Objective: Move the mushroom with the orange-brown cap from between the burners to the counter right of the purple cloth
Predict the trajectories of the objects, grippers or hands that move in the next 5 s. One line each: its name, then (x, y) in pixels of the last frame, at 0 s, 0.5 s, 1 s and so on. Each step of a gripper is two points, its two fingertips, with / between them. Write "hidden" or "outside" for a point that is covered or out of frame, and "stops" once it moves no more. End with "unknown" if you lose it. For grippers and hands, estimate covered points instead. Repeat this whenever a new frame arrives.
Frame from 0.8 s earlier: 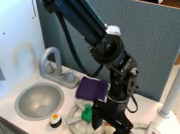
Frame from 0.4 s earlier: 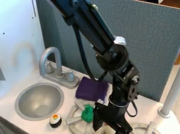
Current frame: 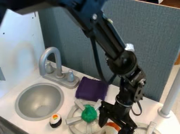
mushroom with orange-brown cap: (111, 132) (111, 130) (112, 129) (113, 128) (124, 109) (129, 98) (126, 100) (125, 105) (125, 108) stops
black robot gripper: (101, 127)/(120, 133) (102, 127)/(119, 133) (104, 128)/(118, 133) (105, 129)/(117, 133) (117, 109)/(128, 115) (122, 98)/(133, 104) (120, 99)/(130, 105) (116, 106)/(129, 114) (111, 106)/(127, 115) (90, 107)/(107, 117) (73, 113)/(90, 125)

